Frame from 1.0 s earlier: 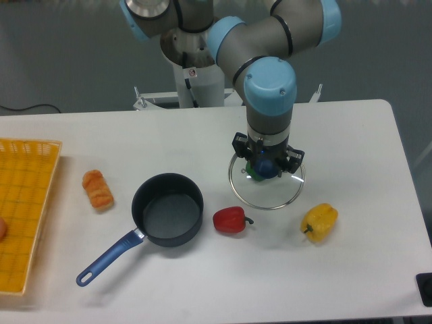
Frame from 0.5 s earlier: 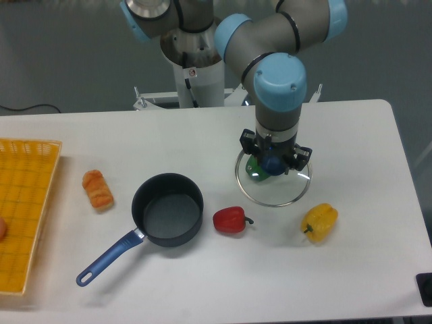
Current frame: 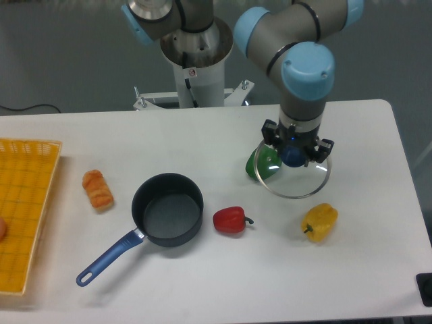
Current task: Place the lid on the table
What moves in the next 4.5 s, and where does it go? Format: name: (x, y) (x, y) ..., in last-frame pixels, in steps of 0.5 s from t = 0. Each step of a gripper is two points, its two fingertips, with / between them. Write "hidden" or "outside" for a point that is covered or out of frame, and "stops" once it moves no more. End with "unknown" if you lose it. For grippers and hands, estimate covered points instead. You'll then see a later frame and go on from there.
glass lid with blue knob: (292, 168) (317, 156) (333, 159) (344, 165) (349, 168) (348, 171) (346, 172) (344, 172) (342, 173) (341, 176)
gripper: (302, 163)/(283, 156) (328, 153)/(309, 144) (351, 162)/(334, 152) (359, 166)/(342, 156) (359, 168)/(343, 158) (358, 172)/(342, 162) (357, 172)/(340, 162) (355, 173)/(338, 162) (354, 173)/(337, 162) (358, 175)/(334, 159)

